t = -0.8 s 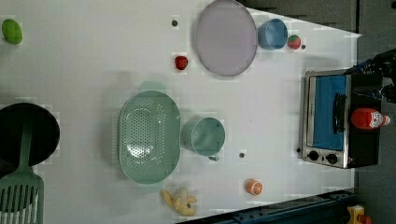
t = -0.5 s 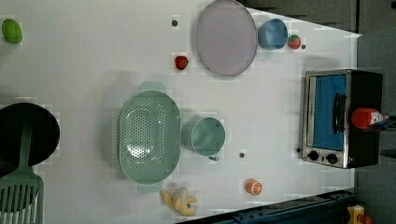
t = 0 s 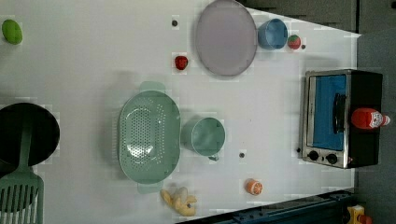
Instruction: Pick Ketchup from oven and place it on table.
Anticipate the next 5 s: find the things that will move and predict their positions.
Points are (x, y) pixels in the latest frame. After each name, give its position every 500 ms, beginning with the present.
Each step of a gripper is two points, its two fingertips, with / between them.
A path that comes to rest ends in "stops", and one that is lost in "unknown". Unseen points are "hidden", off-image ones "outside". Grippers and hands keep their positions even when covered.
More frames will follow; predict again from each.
red ketchup bottle: (369, 119) (369, 119) (369, 118) (369, 118) (377, 115) hidden (357, 82) (326, 90) (275, 105) (268, 108) (262, 111)
black robot gripper: outside (388, 106)/(392, 134) (381, 105)/(383, 131) (374, 104)/(374, 129) (381, 105)/(381, 126) outside (355, 72)/(368, 95) (324, 81)/(335, 102) (274, 97)/(280, 114) (265, 96)/(275, 115) (271, 85)/(284, 107)

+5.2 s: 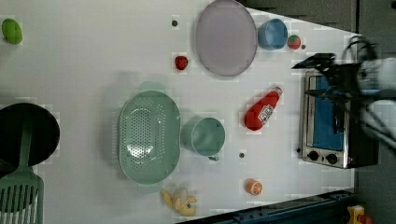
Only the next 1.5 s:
black robot gripper: (291, 68)/(305, 93) (354, 75)/(368, 104) (359, 73)/(372, 104) (353, 72)/(367, 104)

